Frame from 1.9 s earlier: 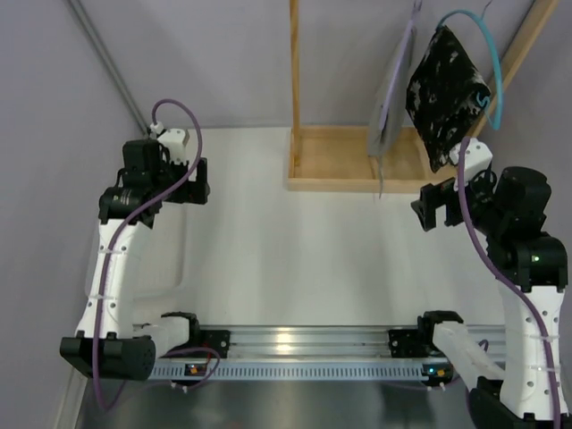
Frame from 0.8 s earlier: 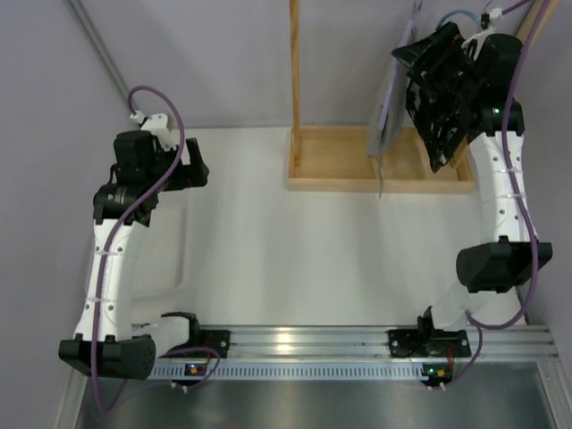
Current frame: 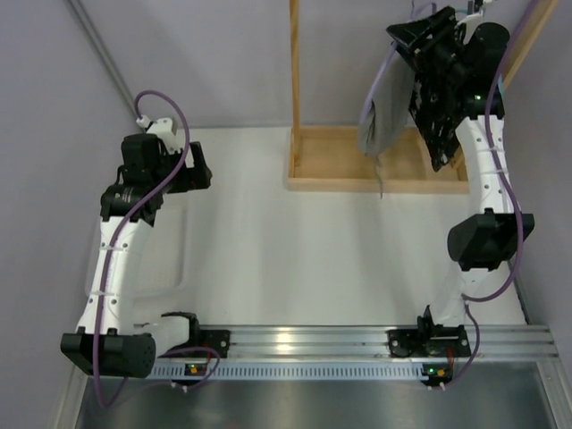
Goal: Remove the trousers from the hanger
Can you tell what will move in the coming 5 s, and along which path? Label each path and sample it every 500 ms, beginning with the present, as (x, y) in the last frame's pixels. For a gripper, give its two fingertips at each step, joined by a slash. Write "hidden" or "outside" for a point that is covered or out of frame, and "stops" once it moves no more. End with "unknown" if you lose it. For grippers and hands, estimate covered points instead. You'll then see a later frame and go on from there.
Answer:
grey trousers: (388, 100) (390, 90) (386, 93) (354, 109) (354, 130) (355, 145) (353, 147) (347, 157) (346, 171) stops
purple hanger: (391, 58) (391, 57) (391, 58) (375, 85) (374, 109) (373, 128) (371, 131) (366, 140) (366, 149) stops
blue hanger: (476, 63) (477, 63) (476, 63) (473, 63) (470, 64) (467, 65) (465, 65) stops
robot's left gripper: (176, 177)/(210, 175) (176, 176)/(210, 175) (173, 172)/(208, 172) (199, 164)/(229, 178) (274, 177)/(292, 210) (339, 170)/(357, 207) (344, 164)/(357, 185) (350, 168)/(350, 168) (341, 143)/(341, 143) (339, 136)/(339, 136) (350, 136)/(350, 136)
robot's right gripper: (389, 27)/(393, 40) (385, 30)/(386, 30) (388, 21)/(388, 21) (362, 59)/(361, 60) (352, 107)/(352, 107) (356, 116)/(356, 117) (354, 120)/(354, 120) (350, 127)/(350, 127) (353, 134)/(353, 134) (352, 133)/(352, 134) (345, 137)/(345, 138)

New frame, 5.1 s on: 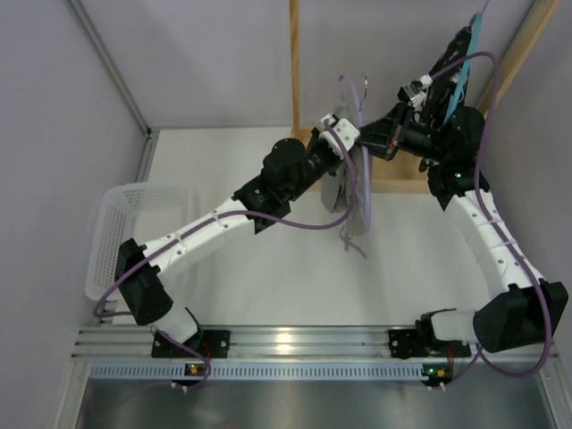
grey trousers: (344, 168) (341, 171) (343, 171) (342, 171) (342, 169) (340, 172) (337, 163) (308, 123) (253, 119) (109, 143) (106, 183)
purple hanger: (363, 152) (361, 152) (362, 152) (361, 152) (360, 152) (359, 156) (366, 166) (369, 185) (369, 192) stops
blue hanger: (463, 67) (463, 67) (464, 67) (463, 67) (464, 67) (462, 67) (467, 67) (473, 67) (478, 63) stops
robot's left gripper: (348, 133)/(348, 133) (331, 147)/(344, 163) (341, 162)/(354, 187) (341, 165)/(348, 176) (341, 164)/(341, 164) (338, 153)/(338, 153) (326, 117)/(326, 117) (287, 48)/(287, 48) (220, 37)/(220, 37) (74, 75)/(74, 75) (61, 136)/(61, 136)
robot's right gripper: (345, 136)/(345, 136) (347, 135)/(346, 135) (347, 135)/(347, 135) (346, 134)/(346, 135) (346, 135)/(346, 135) (345, 139)/(345, 139) (354, 148)/(354, 148) (354, 169)/(354, 169) (354, 178)/(354, 179) (355, 177)/(355, 177) (355, 182)/(355, 182)

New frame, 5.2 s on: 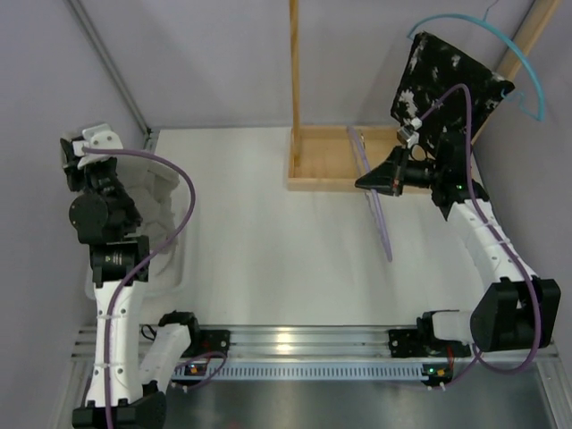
grey trousers: (139, 197) (141, 218) (152, 235) stops
purple hanger: (372, 191) (376, 186) (380, 160) (373, 122) (361, 88) (355, 70) (351, 61) (346, 51) (343, 52) (345, 58) (356, 63)
robot's left gripper: (63, 139)/(63, 139) (101, 176)/(101, 176) (133, 216)/(157, 217) (125, 166)/(165, 164) (134, 165)/(174, 163) (132, 167)/(172, 166) (132, 170)/(172, 168) (130, 170)/(171, 168) (127, 169)/(168, 167) stops
robot's right gripper: (356, 182)/(356, 183) (359, 181)/(359, 182) (363, 156)/(363, 157) (356, 111)/(356, 112) (343, 55)/(343, 56) (344, 42)/(344, 43) (341, 33)/(341, 34) (339, 24)/(339, 25) (335, 26)/(335, 26) (330, 26)/(335, 42) (343, 39)/(353, 62)

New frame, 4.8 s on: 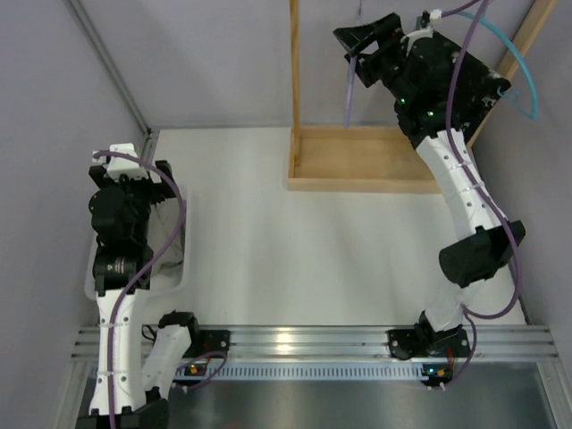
black and white patterned trousers: (448, 96) (447, 96) (446, 96) (447, 95) (446, 96) (447, 91) (439, 94) (444, 102) (436, 91) (438, 79) (435, 82)
blue hanger: (480, 58) (480, 57) (479, 58) (480, 58) (479, 58) (478, 57) (465, 64) (457, 63) (458, 65) (462, 55) (461, 62)
robot's left gripper: (126, 168)/(167, 165) (126, 169)/(168, 165) (135, 167)/(176, 168) (141, 166)/(181, 167) (141, 168)/(181, 168) (142, 168)/(181, 167) (143, 168)/(182, 167) (144, 169)/(182, 168) (143, 170)/(182, 169) (143, 170)/(182, 169) (147, 166)/(186, 168)
robot's right gripper: (338, 30)/(347, 53) (364, 62)/(377, 81) (436, 71)/(481, 61) (496, 59)/(547, 41) (524, 62)/(555, 63) (493, 58)/(501, 68) (467, 60)/(466, 66) (445, 50)/(443, 60) (437, 52)/(437, 53) (440, 42)/(440, 43) (442, 42)/(442, 42)

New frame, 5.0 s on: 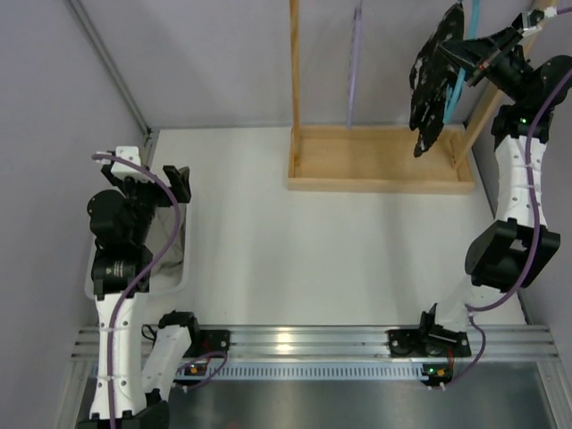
black and white patterned trousers: (436, 80) (418, 122) (400, 176) (409, 184) (410, 182) (408, 181) (403, 178) (402, 175) (401, 177) (388, 168) (395, 160)
blue hanger: (462, 59) (449, 104) (429, 154) (434, 158) (434, 155) (436, 155) (435, 153) (434, 152) (428, 156) (418, 146) (422, 161)
robot's left gripper: (147, 166)/(186, 168) (173, 164)/(208, 178) (242, 180)/(265, 209) (344, 184)/(365, 218) (385, 170)/(411, 200) (396, 165)/(419, 184) (388, 158)/(412, 176) (399, 144)/(415, 156) (405, 148)/(406, 149) (391, 135)/(393, 136) (398, 116)/(400, 118)
robot's right gripper: (442, 42)/(442, 42) (429, 93)/(429, 93) (408, 142)/(408, 142) (412, 140)/(412, 140) (412, 137)/(412, 137) (413, 134)/(413, 135) (411, 137)/(411, 137) (410, 134)/(410, 135) (403, 144)/(403, 144) (410, 139)/(409, 139) (411, 152)/(411, 152)

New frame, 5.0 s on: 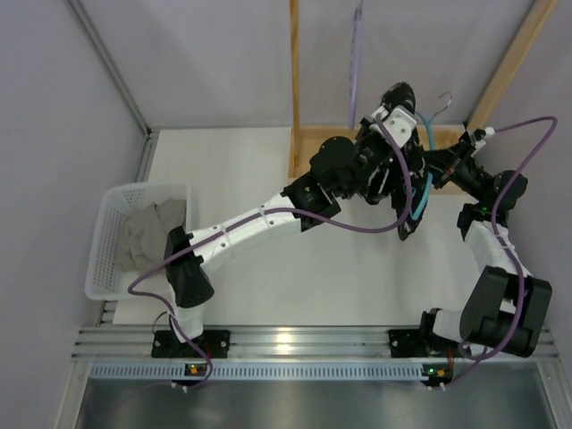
black and white patterned trousers: (396, 159) (399, 130) (392, 139) (352, 150) (249, 164) (160, 153) (132, 123) (127, 137) (125, 181) (157, 232) (161, 233)
blue hanger: (423, 162) (436, 172) (442, 181) (447, 184) (452, 179) (452, 175) (451, 173) (450, 173) (444, 171) (431, 163) (435, 129)
robot's left gripper: (399, 111)/(401, 112) (410, 75)/(412, 77) (406, 82)/(408, 84) (337, 68)/(340, 69) (223, 74)/(225, 75) (33, 74)/(37, 73) outside (46, 12)/(49, 12) (67, 132)/(70, 132) (132, 185)/(136, 186) (119, 168)/(159, 173)
robot's right gripper: (411, 153)/(411, 153) (424, 162)/(424, 162) (428, 172)/(428, 172) (426, 181)/(426, 181) (429, 175)/(429, 176) (431, 170)/(431, 170) (428, 168)/(428, 168) (427, 169)/(427, 170) (422, 170)/(422, 171) (407, 165)/(407, 166) (411, 132)/(411, 132)

